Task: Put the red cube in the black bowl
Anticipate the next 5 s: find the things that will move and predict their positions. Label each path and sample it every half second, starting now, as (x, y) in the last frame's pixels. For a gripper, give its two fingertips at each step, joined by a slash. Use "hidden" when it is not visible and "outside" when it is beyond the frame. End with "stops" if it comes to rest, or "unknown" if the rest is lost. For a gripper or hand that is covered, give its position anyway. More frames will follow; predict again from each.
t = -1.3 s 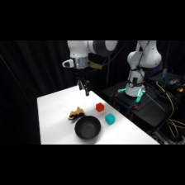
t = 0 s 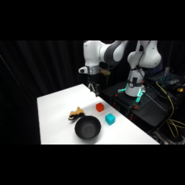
red cube: (100, 107) (100, 107) (100, 107) (100, 107) (100, 107) (99, 107) (97, 104) (93, 100) (90, 98) (88, 110) (86, 119)
gripper: (92, 91)/(97, 96) (96, 96)/(101, 101) (97, 100)/(102, 105) (99, 102)/(104, 108) (98, 104)/(103, 110) (95, 107)/(98, 110) (95, 104)/(98, 108) (91, 96)/(95, 100) (86, 98)/(89, 102) (84, 109)/(88, 115) (81, 117)/(85, 123)

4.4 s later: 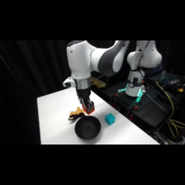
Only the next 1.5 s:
red cube: (88, 108) (85, 117) (88, 130) (90, 131)
gripper: (84, 107)/(89, 112) (81, 116)/(85, 121) (83, 121)/(88, 128) (83, 117)/(90, 126)

